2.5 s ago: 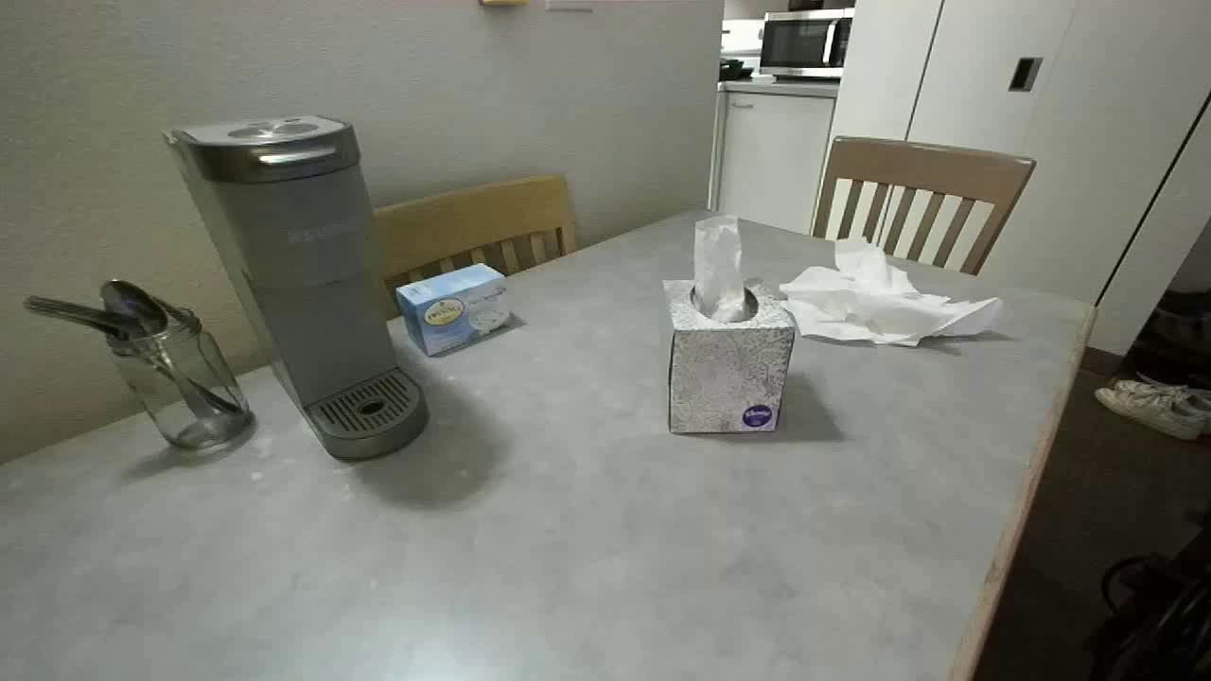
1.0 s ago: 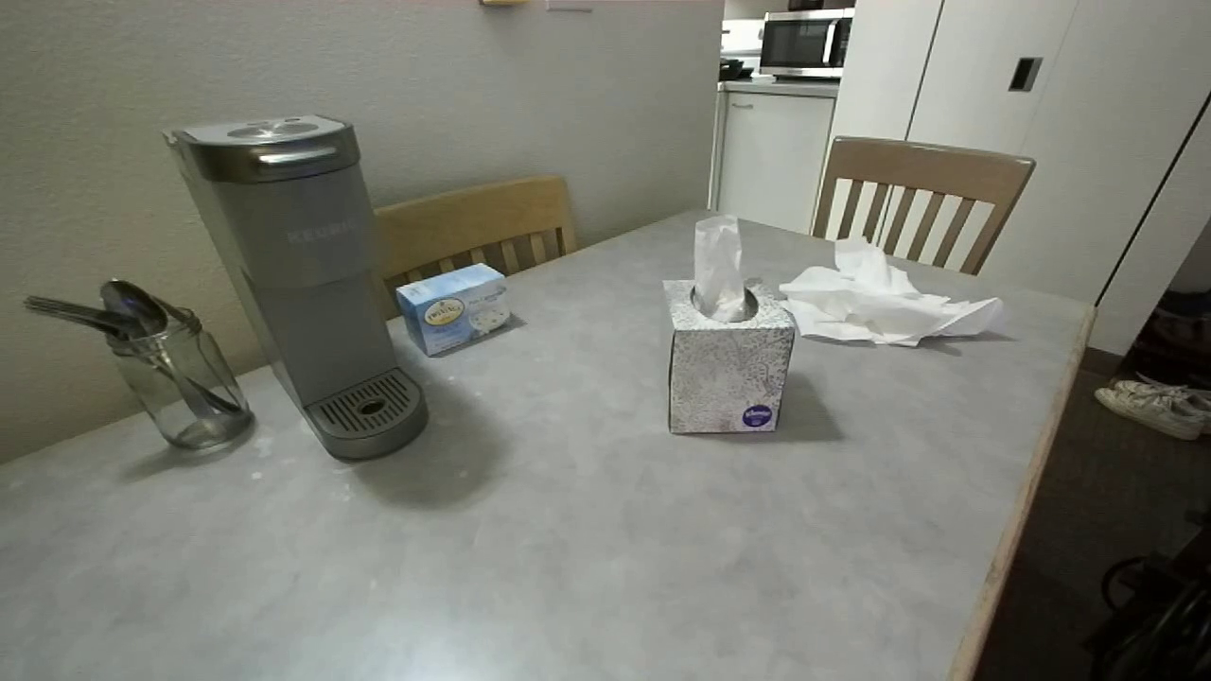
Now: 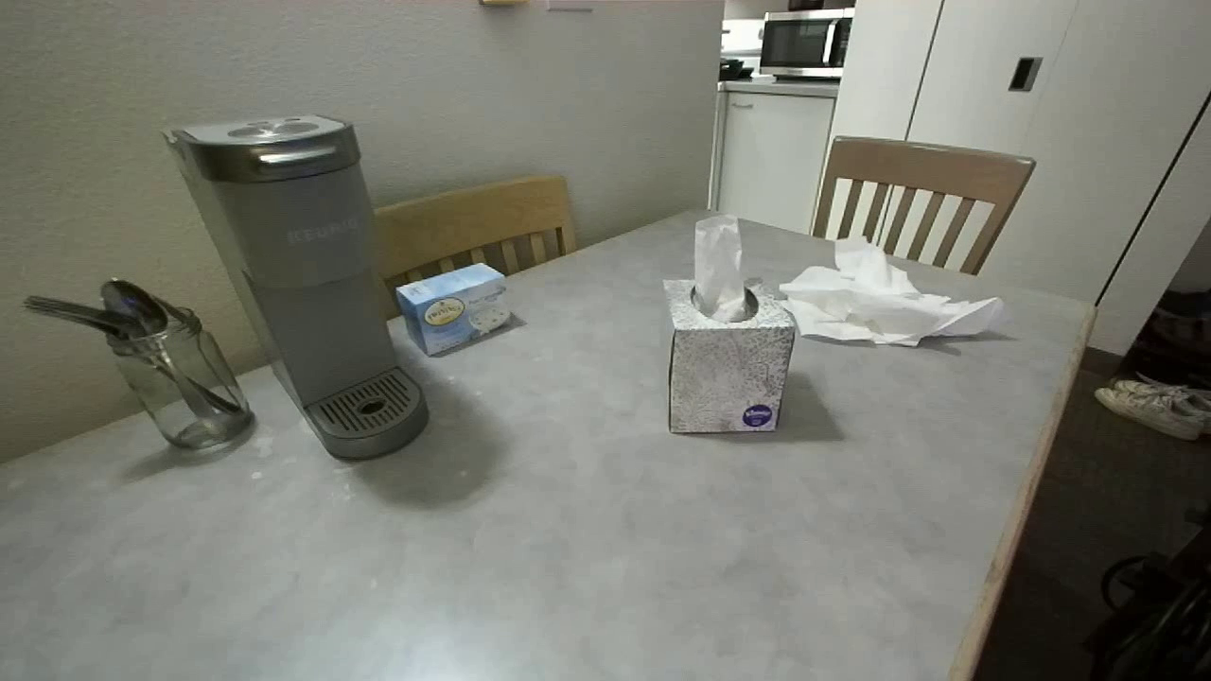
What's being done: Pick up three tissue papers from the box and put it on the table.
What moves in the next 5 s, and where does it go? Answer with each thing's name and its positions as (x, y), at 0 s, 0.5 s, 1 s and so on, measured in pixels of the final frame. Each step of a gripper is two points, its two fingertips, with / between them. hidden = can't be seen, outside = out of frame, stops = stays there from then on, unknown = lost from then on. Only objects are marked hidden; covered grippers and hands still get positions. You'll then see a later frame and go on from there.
patterned tissue box: (729, 358) (729, 358) (729, 358) (729, 358) (729, 358) (729, 358) (729, 358) (729, 358) (729, 358) (713, 356) (688, 353)
white tissue: (719, 269) (719, 269) (719, 269) (719, 269) (719, 269) (719, 269) (719, 269) (719, 269) (717, 266) (709, 238) (700, 193)
gripper: outside (974, 7)/outside (966, 8)/outside (818, 81)/(749, 82) (763, 142)/(687, 156) (746, 179)/(673, 196) (734, 228)/(662, 246) (721, 240)/(662, 255) (700, 246)/(679, 251) (677, 227)/(676, 227) (662, 155)/(662, 155)

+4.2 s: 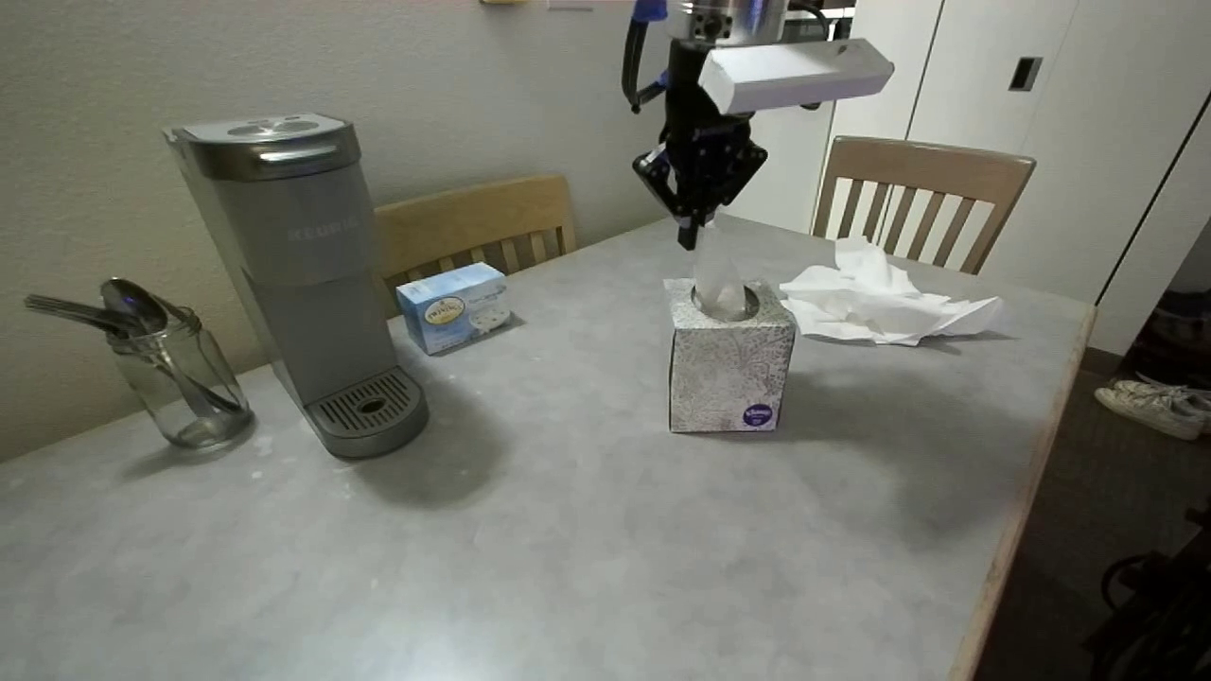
patterned tissue box: (729, 358) (703, 355) (678, 352) (655, 350) stops
white tissue: (715, 265) (706, 220) (696, 174) (687, 130) (692, 94) (729, 81) (801, 116) (872, 166) (869, 268) (862, 320) (879, 343)
gripper: (688, 244)/(686, 244) (667, 206)/(666, 206) (668, 113)/(667, 113) (683, 11)/(682, 11) outside outside outside (866, 76)/(865, 76) (876, 184)/(875, 184) (894, 267)/(894, 268) (898, 303)/(895, 304)

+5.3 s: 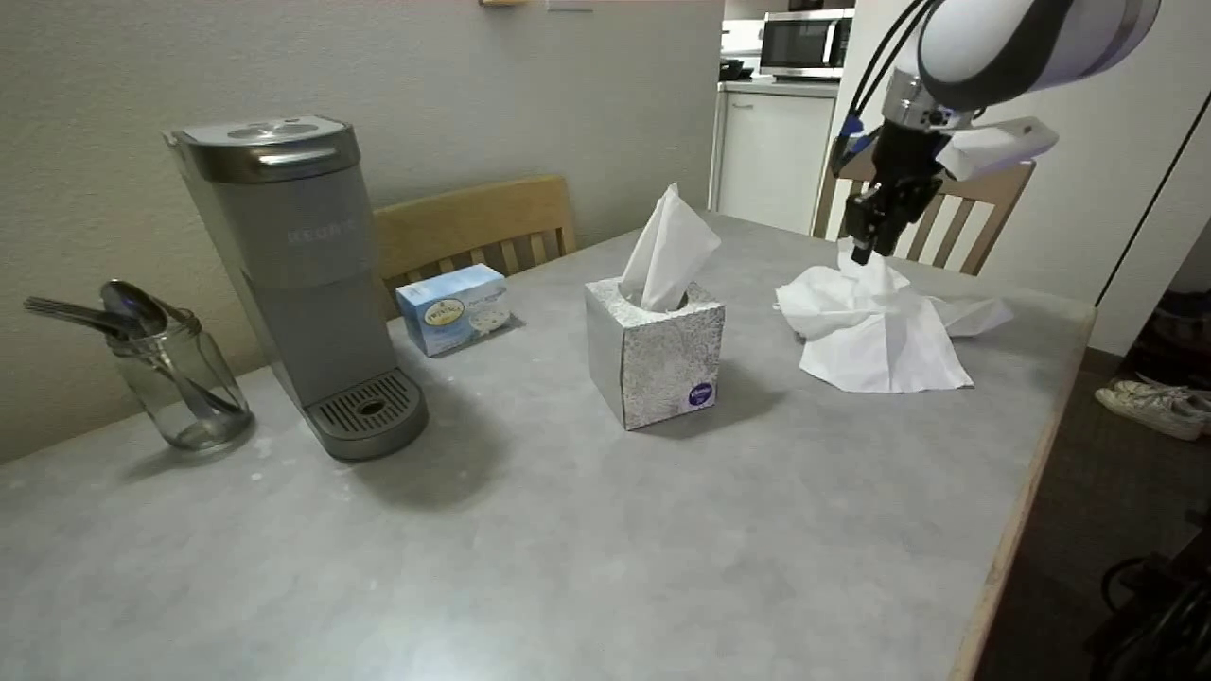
white tissue: (668, 250) (668, 250) (668, 250) (668, 250) (668, 250) (668, 250) (668, 250) (666, 246) (663, 238) (640, 205) (632, 140)
gripper: (879, 250)/(859, 259) (839, 116)/(790, 132) (746, 91)/(688, 100) (696, 114)/(638, 125) (687, 151)/(625, 165) (680, 192)/(617, 210) (681, 210)/(626, 227) (663, 222)/(641, 229) (642, 206)/(641, 206) (635, 152)/(635, 152) (620, 75)/(619, 75)

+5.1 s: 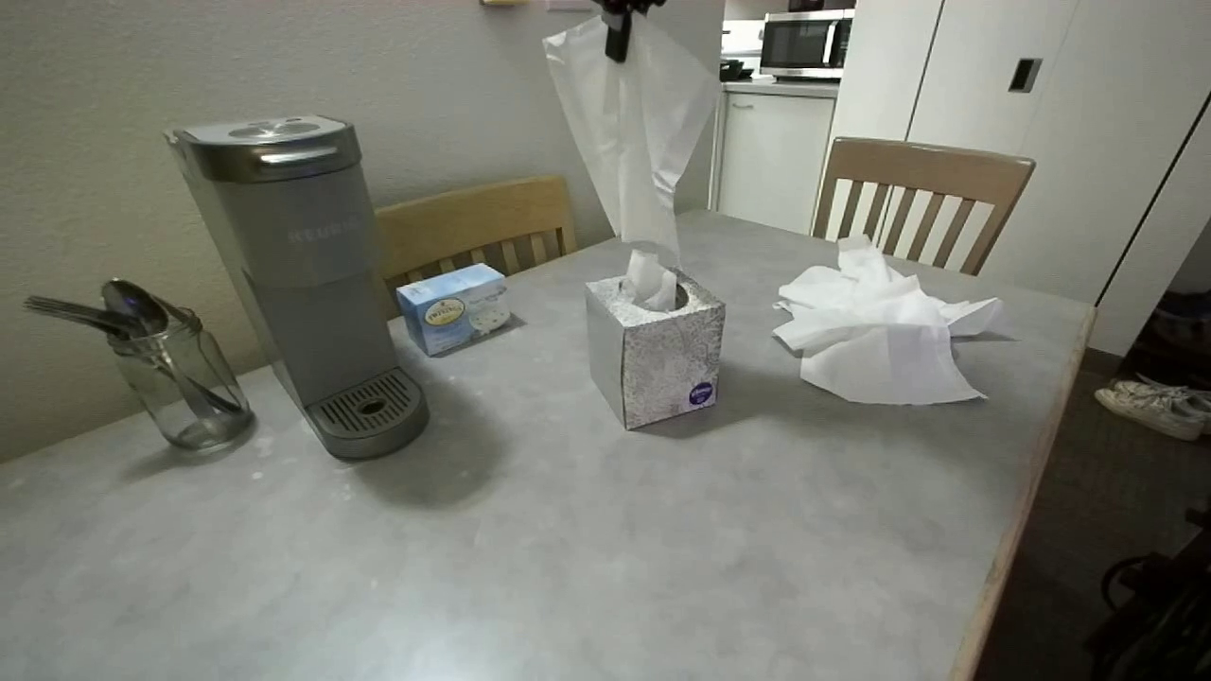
white tissue: (632, 121) (626, 81) (664, 61) (743, 68) (797, 121) (819, 177) (832, 231) (845, 284) stops
gripper: (617, 56)/(617, 56) outside outside (745, 4)/(744, 4) (798, 63)/(798, 63) (812, 143)/(811, 143) (835, 209)/(835, 209) (850, 263)/(850, 263) (852, 228)/(828, 236) (820, 116)/(771, 129) (751, 99)/(695, 108)

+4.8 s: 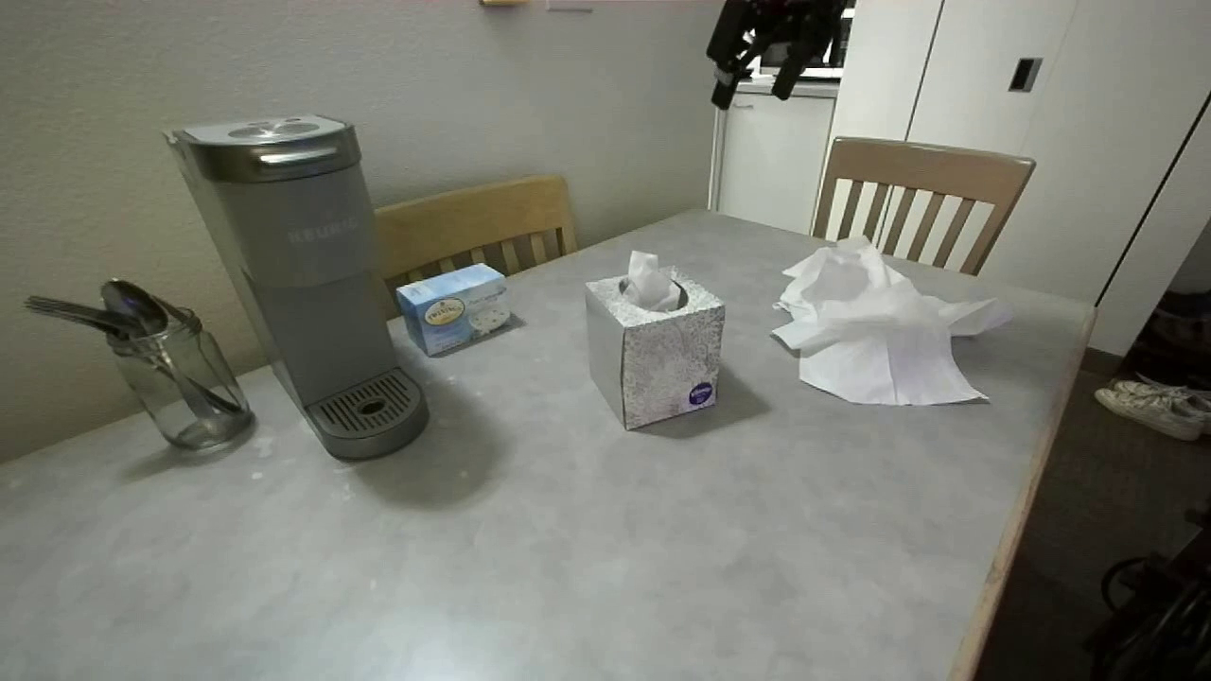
white tissue: (649, 284) (649, 284) (649, 284) (649, 284) (649, 284) (651, 284) (652, 287) (642, 270) (633, 230) (619, 167) (597, 104)
gripper: (775, 94)/(721, 104) (722, 115)/(663, 125) (682, 180)/(622, 197) (671, 231)/(609, 251) (687, 251)/(619, 271) (675, 264)/(635, 276) (655, 276)/(654, 277) (645, 258)/(645, 258) (626, 156)/(625, 156) (610, 52)/(609, 52) outside

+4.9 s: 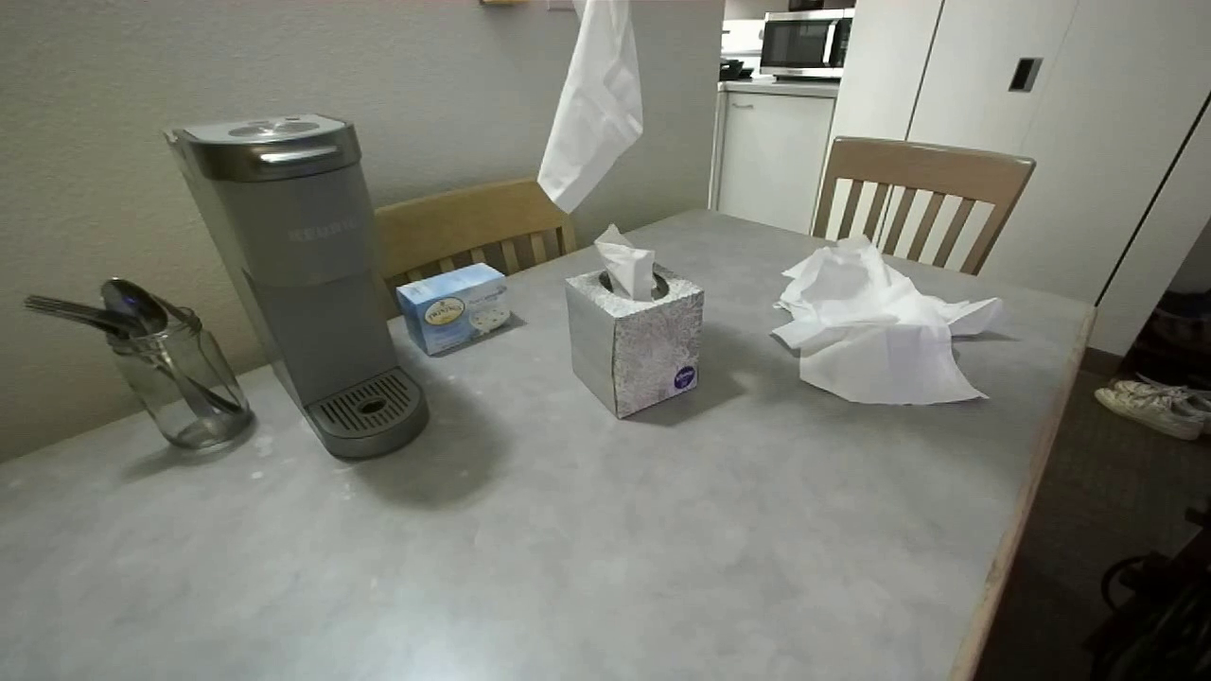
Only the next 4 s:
white tissue: (594, 106) (621, 91) (704, 100) (796, 115) (815, 187) (838, 252) (827, 280) stops
gripper: outside outside outside (810, 23)/(809, 23) (838, 103)/(838, 103) (874, 194)/(873, 194) (882, 259)/(881, 259) (890, 280)/(885, 281) (890, 230)/(856, 236)

